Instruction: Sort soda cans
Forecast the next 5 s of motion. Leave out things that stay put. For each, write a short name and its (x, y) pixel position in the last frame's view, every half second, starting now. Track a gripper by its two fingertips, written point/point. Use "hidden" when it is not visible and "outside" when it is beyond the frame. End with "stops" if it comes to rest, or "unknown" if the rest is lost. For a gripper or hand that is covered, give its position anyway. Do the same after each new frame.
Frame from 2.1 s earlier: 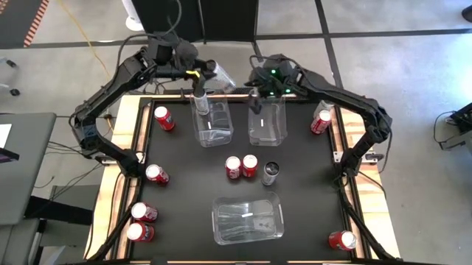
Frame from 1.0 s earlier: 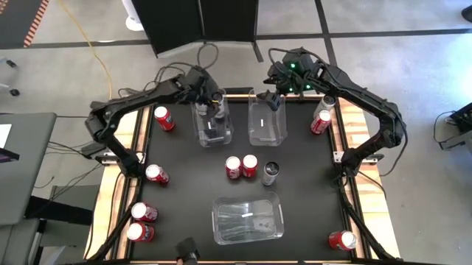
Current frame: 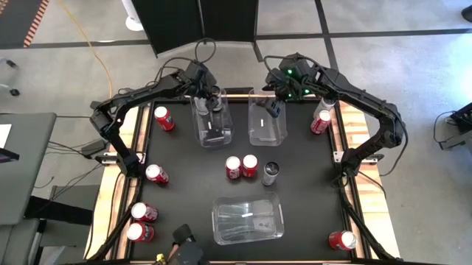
robot's left gripper: (212, 89)/(218, 97) (213, 89)/(219, 99) (210, 87)/(217, 98) (215, 86)/(221, 98) (216, 87)/(221, 99) (218, 88)/(222, 100) (218, 87)/(223, 99) (218, 85)/(222, 96) (213, 85)/(218, 95) (213, 84)/(219, 95) (212, 77)/(218, 89)
robot's right gripper: (256, 104)/(263, 90) (256, 104)/(263, 90) (257, 106)/(264, 92) (257, 105)/(264, 92) (257, 105)/(263, 91) (257, 105)/(263, 91) (257, 105)/(263, 91) (256, 105)/(263, 91) (256, 104)/(264, 91) (266, 98)/(277, 88) (307, 94)/(323, 89)

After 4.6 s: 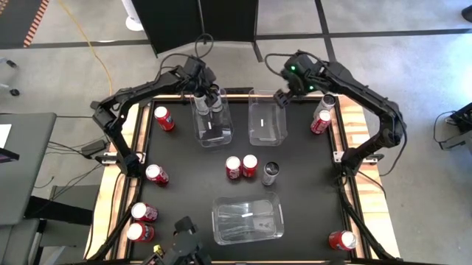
robot's left gripper: (213, 84)/(219, 95) (210, 75)/(217, 86) (210, 74)/(218, 85) (211, 81)/(218, 93) (209, 88)/(215, 100) (209, 87)/(216, 99) (206, 84)/(214, 95) (205, 82)/(213, 93) (204, 79)/(213, 91) stops
robot's right gripper: (276, 97)/(288, 88) (313, 94)/(329, 90) (316, 94)/(331, 93) (309, 96)/(323, 99) (314, 104)/(327, 110) (321, 107)/(332, 115) (319, 103)/(331, 111) (322, 100)/(334, 107) (320, 102)/(332, 108) (319, 109)/(332, 114) (320, 106)/(333, 111)

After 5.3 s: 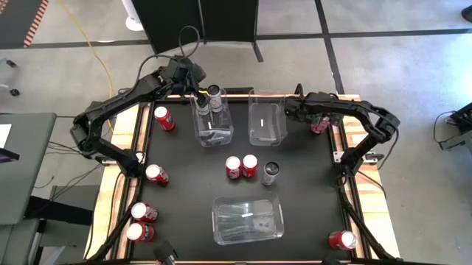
robot's left gripper: (205, 78)/(213, 90) (204, 78)/(212, 90) (204, 77)/(212, 90) (204, 78)/(211, 91) (201, 79)/(209, 92) (200, 73)/(207, 87) stops
robot's right gripper: (322, 106)/(337, 111) (319, 105)/(334, 111) (320, 105)/(336, 109) (319, 103)/(334, 107) (318, 108)/(333, 111) (316, 110)/(333, 114) (320, 106)/(337, 110) (317, 102)/(334, 106) (320, 100)/(337, 105) (309, 103)/(327, 106) (315, 96)/(334, 97)

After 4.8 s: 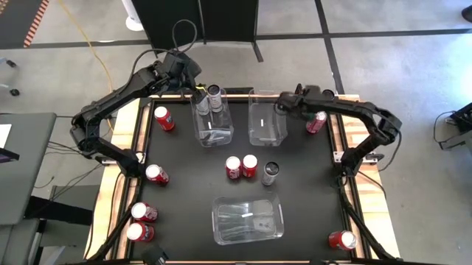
tall silver can: (323, 103) (322, 104) (323, 104) (323, 104) (322, 103) (312, 108) (304, 112) (302, 112) (303, 112) (304, 114) (295, 109)
red Coca-Cola can: (316, 122) (316, 121) (316, 121) (316, 121) (316, 121) (323, 128) (323, 135) (298, 144) (290, 144) stops
robot's left gripper: (197, 74)/(206, 86) (197, 74)/(206, 86) (197, 75)/(206, 87) (197, 76)/(206, 88) (197, 75)/(205, 88) (197, 75)/(205, 88) (197, 75)/(205, 88) (196, 78)/(205, 91) (196, 79)/(205, 91) (197, 80)/(206, 92) (207, 91)/(214, 103)
robot's right gripper: (309, 98)/(328, 100) (320, 94)/(338, 97) (316, 93)/(334, 95) (317, 92)/(333, 97) (308, 90)/(324, 95) (298, 97)/(315, 102) (300, 105)/(317, 108) (301, 101)/(314, 111) (299, 106)/(307, 119) (298, 111)/(304, 120) (286, 104)/(292, 112)

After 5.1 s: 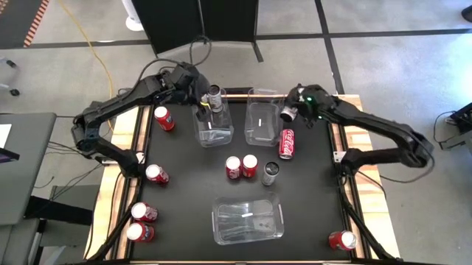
tall silver can: (293, 107) (273, 126) (256, 140) (246, 142) (243, 140) (244, 139) (242, 120) (240, 92) (242, 90) (244, 100) (244, 119)
robot's left gripper: (210, 94)/(216, 107) (233, 110)/(231, 127) (235, 125)/(235, 141) (234, 129)/(234, 146) (237, 127)/(236, 143) (237, 129)/(236, 140) (235, 106)/(235, 116) (227, 79)/(228, 90) (228, 82)/(229, 92) (226, 97)/(226, 110) (236, 115)/(238, 130)
robot's right gripper: (285, 102)/(291, 110) (267, 124)/(270, 123) (256, 152)/(256, 146) (247, 158)/(245, 149) (245, 153)/(243, 144) (244, 152)/(243, 144) (251, 138)/(251, 125) (258, 100)/(259, 89) (257, 99)/(256, 89) (256, 105)/(256, 96) (255, 122)/(257, 111)

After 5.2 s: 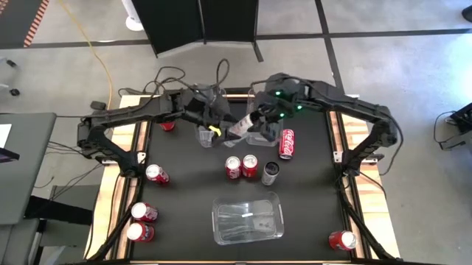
tall silver can: (242, 128) (237, 126) (237, 126) (238, 126) (239, 126) (241, 117) (241, 102) (236, 88) (235, 85) (236, 85) (233, 92)
robot's left gripper: (239, 124)/(240, 140) (233, 130)/(235, 145) (235, 128)/(236, 139) (236, 129)/(238, 143) (237, 126)/(238, 137) (243, 115)/(245, 127) (244, 99)/(247, 110) (238, 82)/(240, 93) (239, 82)/(241, 94) (239, 84)/(242, 96) (242, 86)/(247, 99)
robot's right gripper: (247, 130)/(249, 119) (238, 131)/(239, 118) (244, 132)/(245, 119) (242, 131)/(243, 118) (242, 131)/(243, 118) (248, 113)/(252, 100) (261, 97)/(271, 84) (248, 111)/(254, 94) (235, 108)/(240, 92) (229, 107)/(233, 93) (230, 108)/(232, 99)

